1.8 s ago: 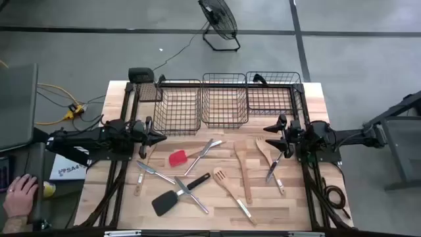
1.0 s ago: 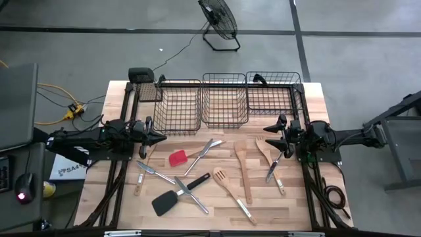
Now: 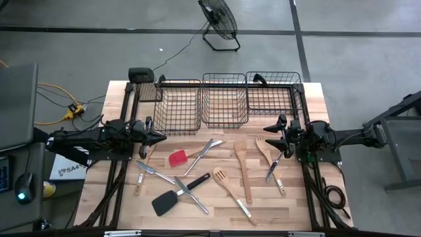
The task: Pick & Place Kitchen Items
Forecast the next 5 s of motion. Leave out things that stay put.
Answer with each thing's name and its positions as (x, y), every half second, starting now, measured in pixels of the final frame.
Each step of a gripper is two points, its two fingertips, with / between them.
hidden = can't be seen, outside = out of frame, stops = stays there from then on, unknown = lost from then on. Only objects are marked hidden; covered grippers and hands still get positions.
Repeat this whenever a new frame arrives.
robot's right gripper: (265, 140)/(263, 130) (265, 140)/(263, 130) (265, 140)/(263, 130) (265, 140)/(263, 130) (265, 140)/(263, 130) (265, 140)/(263, 130) (264, 131)/(264, 123) (265, 120)/(268, 112) (264, 113)/(269, 107) (268, 125)/(275, 121) (276, 153)/(276, 142)

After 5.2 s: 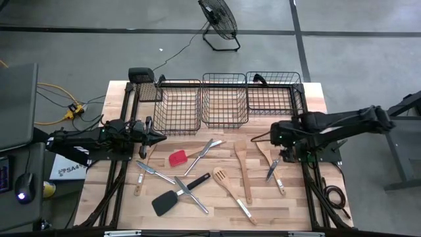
robot's right gripper: (279, 155)/(278, 144) (281, 159)/(277, 149) (282, 162)/(275, 154) (281, 162)/(274, 154) (281, 164)/(275, 155) (288, 160)/(282, 151) (283, 161)/(277, 152) (283, 161)/(277, 153) (284, 162)/(279, 156) stops

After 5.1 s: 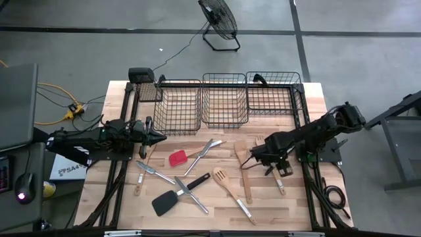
silver table knife: (279, 161) (279, 161) (279, 161) (279, 161) (279, 161) (279, 161) (279, 161) (278, 160) (278, 159) (271, 156) (264, 152)
robot's right gripper: (283, 166)/(281, 159) (276, 165)/(283, 162) (276, 154)/(284, 157) (279, 150)/(286, 154) (278, 155)/(285, 159) (281, 154)/(288, 158) (279, 155)/(285, 159) (279, 156)/(284, 159) (281, 157)/(282, 158) (278, 158)/(279, 158) (270, 154)/(271, 154)

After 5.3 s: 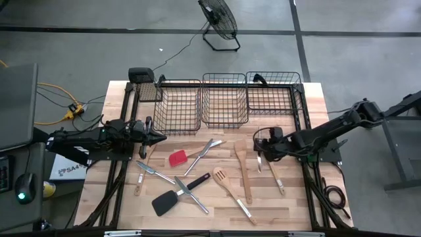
silver table knife: (259, 150) (248, 136) (241, 117) (239, 95) (231, 87) (228, 90) (227, 95) (225, 96) (223, 96) (221, 97) (221, 100)
robot's right gripper: (258, 143)/(259, 143) (246, 128)/(247, 128) (239, 108)/(239, 108) (237, 90)/(238, 89) (228, 83)/(229, 83) (227, 88)/(228, 88) (224, 94)/(224, 93) (222, 97)/(223, 97) (217, 91)/(218, 91) (217, 92)/(218, 91) (219, 97)/(220, 97)

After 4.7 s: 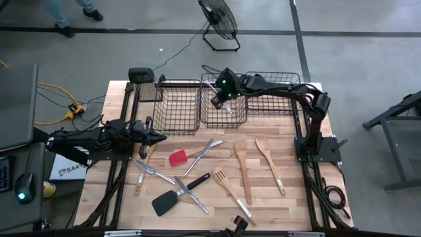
robot's right gripper: (218, 96)/(218, 96) (219, 101)/(219, 100) (220, 101)/(221, 101) (221, 102)/(222, 101) (221, 102)/(222, 101) (220, 103)/(221, 102) (220, 102)/(221, 102) (219, 103)/(221, 102) (218, 102)/(222, 100) (218, 96)/(223, 93) (225, 120)/(228, 115)

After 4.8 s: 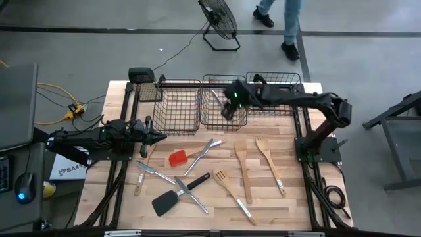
robot's left gripper: (167, 137)/(167, 137) (167, 137)/(167, 137) (167, 136)/(167, 136) (167, 136)/(167, 136) (167, 136)/(167, 136) (167, 136)/(167, 136) (167, 136)/(167, 136) (167, 136)/(167, 136) (167, 133)/(167, 134) (168, 135)/(168, 139) (166, 155)/(165, 159)
robot's right gripper: (224, 105)/(228, 101) (229, 132)/(231, 127) (243, 132)/(245, 128) (249, 134)/(250, 130) (249, 134)/(250, 130) (251, 135)/(251, 130) (256, 133)/(255, 128) (259, 132)/(259, 128) stops

